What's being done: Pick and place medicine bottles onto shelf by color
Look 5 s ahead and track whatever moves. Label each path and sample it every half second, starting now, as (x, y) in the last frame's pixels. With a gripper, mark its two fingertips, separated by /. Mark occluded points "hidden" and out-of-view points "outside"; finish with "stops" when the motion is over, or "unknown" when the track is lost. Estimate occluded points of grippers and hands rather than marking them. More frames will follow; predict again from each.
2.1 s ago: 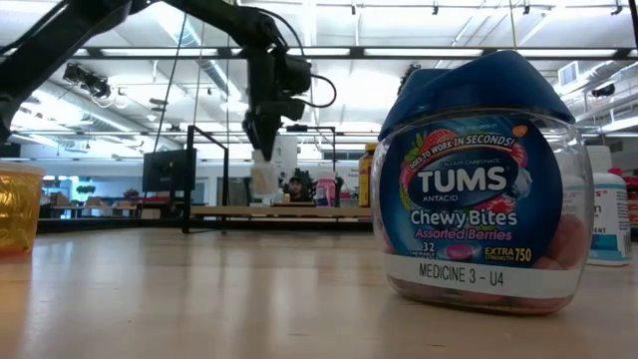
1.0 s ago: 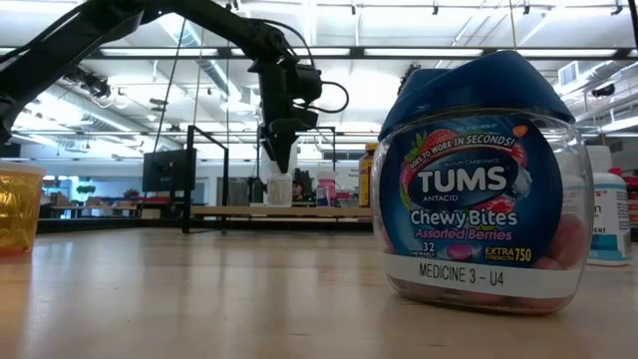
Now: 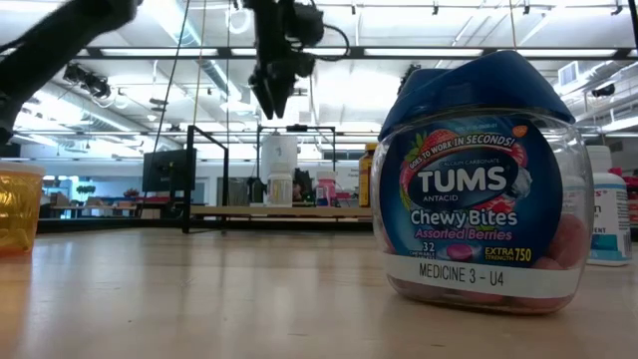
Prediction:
amber pill vial: (4, 209) (4, 209) (4, 209) (4, 209) (4, 209) (4, 209) (8, 209) (41, 200) (112, 180) (182, 161) (229, 157)
robot's left gripper: (269, 118)/(279, 116) (247, 78)/(259, 66) (101, 85)/(107, 67) (16, 143)/(38, 126) outside/(6, 171) outside/(16, 197) outside/(12, 198) (28, 191)/(55, 187) (180, 154)/(198, 143) (223, 128)/(227, 124) (225, 161)/(222, 162)

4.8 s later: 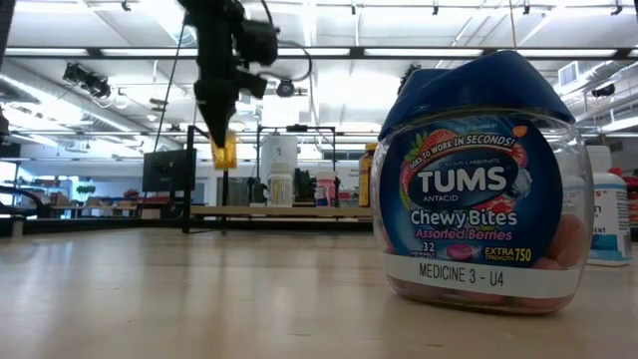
amber pill vial: (224, 150) (236, 169) (238, 178) (237, 185) (238, 187) stops
robot's left gripper: (222, 149)/(220, 149) (235, 166)/(231, 169) (239, 173)/(233, 178) (238, 182)/(231, 187) (239, 183)/(231, 188) (242, 182)/(232, 188) (239, 177)/(228, 185) (241, 167)/(230, 176) (243, 125)/(242, 133) (289, 50)/(301, 38) (245, 13)/outside

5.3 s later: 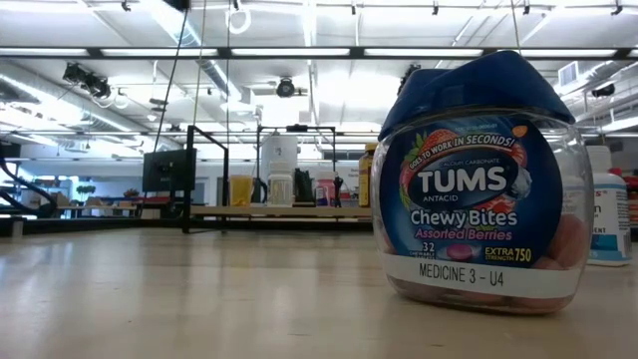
green-labelled gummy bottle: hidden hidden hidden hidden hidden hidden hidden (367, 99) (337, 129) (333, 162) (333, 170)
robot's left gripper: (186, 7)/outside outside outside outside outside outside outside outside outside outside outside
robot's right gripper: outside outside outside outside outside outside (564, 53)/(600, 69) (384, 53)/(401, 74) (336, 99)/(344, 109) (334, 142)/(342, 147) (330, 146)/(340, 150)

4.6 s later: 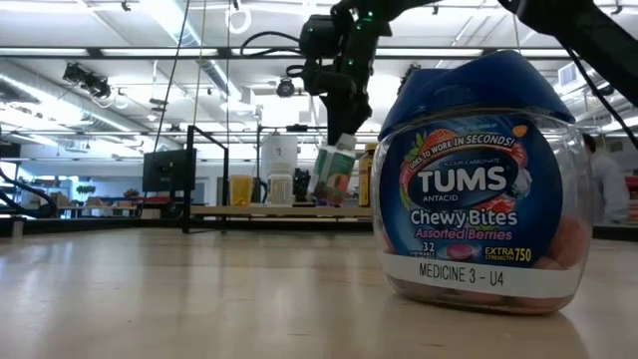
robot's right gripper: (331, 144)/(340, 148) (329, 145)/(338, 150) (328, 145)/(340, 151) (334, 146)/(348, 152) (360, 99)/(378, 112) (351, 130)/(365, 134) (352, 158)/(367, 159) (339, 154)/(355, 156) (359, 129)/(377, 141) (404, 38)/(422, 64) outside/(428, 22)

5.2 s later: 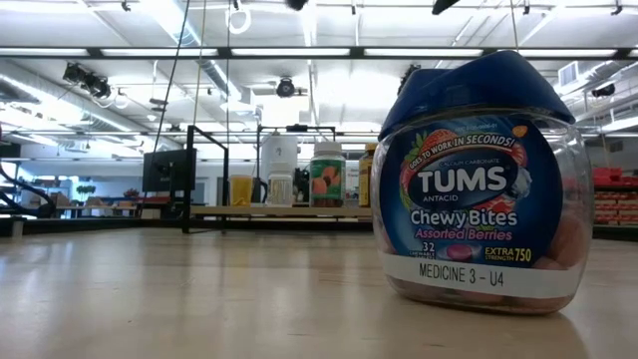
blue-lidded Tums bottle: (482, 185) (482, 185) (482, 185) (483, 185) (484, 185) (471, 181) (410, 168) (348, 154) (293, 151) (267, 166) (271, 178)
robot's left gripper: outside (425, 7)/outside (494, 49)/outside (458, 124)/(449, 72) (470, 167)/(461, 137) (464, 157)/(472, 132) (369, 165)/(375, 152) (325, 133)/(337, 126) (286, 146)/(302, 142) (261, 161)/(277, 160) (264, 176)/(280, 174)
robot's right gripper: outside/(435, 15) outside outside outside outside outside outside outside outside/(452, 6) outside/(449, 17) (429, 7)/(447, 24)

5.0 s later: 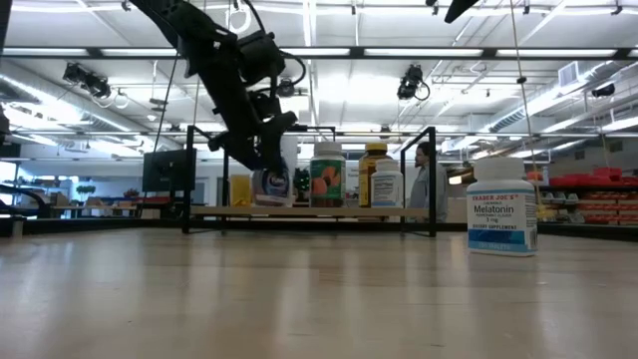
robot's left gripper: (264, 176)/(280, 174) (269, 179)/(286, 177) (264, 181)/(285, 179) (269, 168)/(291, 166) (282, 130)/(304, 123) (359, 52)/(379, 16) (463, 56)/(498, 7) (478, 143)/(517, 126) (482, 174)/(521, 164) (488, 172)/(526, 162) (496, 170)/(522, 163)
robot's right gripper: (429, 7)/(447, 24) (430, 6)/(449, 24) (430, 5)/(450, 24) (430, 5)/(450, 24) (433, 2)/(452, 22) outside/(477, 4) outside outside outside stops

